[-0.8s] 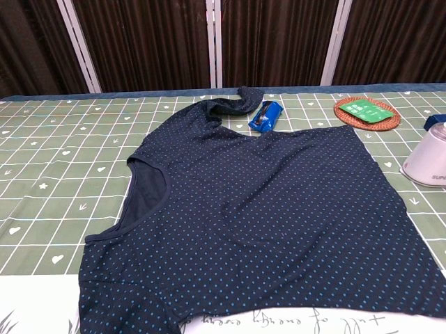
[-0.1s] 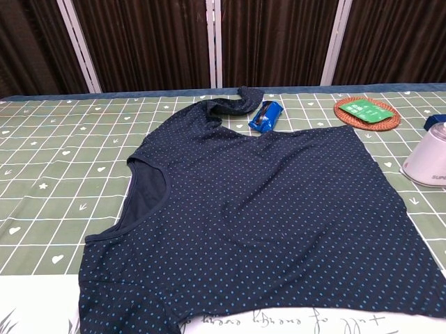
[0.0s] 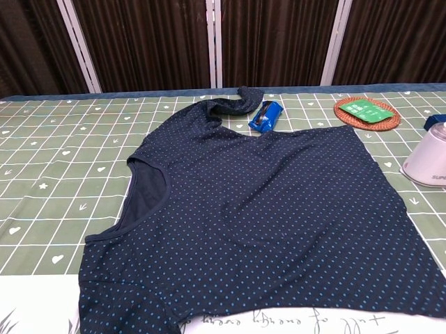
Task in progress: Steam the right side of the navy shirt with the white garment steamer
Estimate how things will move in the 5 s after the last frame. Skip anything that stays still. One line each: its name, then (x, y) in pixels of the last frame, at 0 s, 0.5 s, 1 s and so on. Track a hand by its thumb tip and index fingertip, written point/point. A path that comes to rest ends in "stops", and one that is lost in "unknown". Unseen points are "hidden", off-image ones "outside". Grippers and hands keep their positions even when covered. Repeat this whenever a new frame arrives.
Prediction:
white garment steamer: (435, 157) (435, 157) (435, 157) (435, 156) (434, 152) (424, 121) (360, 134) (301, 193) (289, 230) (313, 224) (346, 209)
right robot hand: outside outside outside outside outside outside (355, 142)/(330, 124) (333, 173)/(305, 156) (321, 207)/(290, 192) (344, 206)/(316, 190) (377, 193)/(351, 177)

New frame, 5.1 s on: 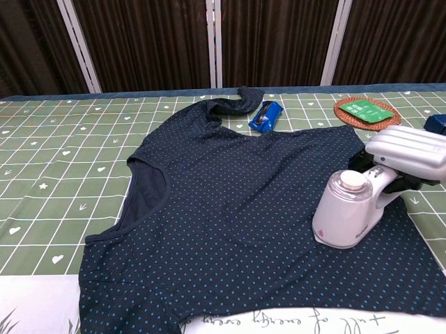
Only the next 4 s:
white garment steamer: (353, 206) (337, 214) (318, 239) (323, 247) (348, 223) (372, 180) (392, 145) (429, 159) (431, 161)
right robot hand: (384, 191)/(358, 174) (370, 198)/(342, 180) (352, 215)/(320, 199) (357, 221)/(322, 206) (382, 203)/(349, 186) (408, 167)/(378, 145) (427, 136)/(403, 115) (445, 145)/(439, 125) outside

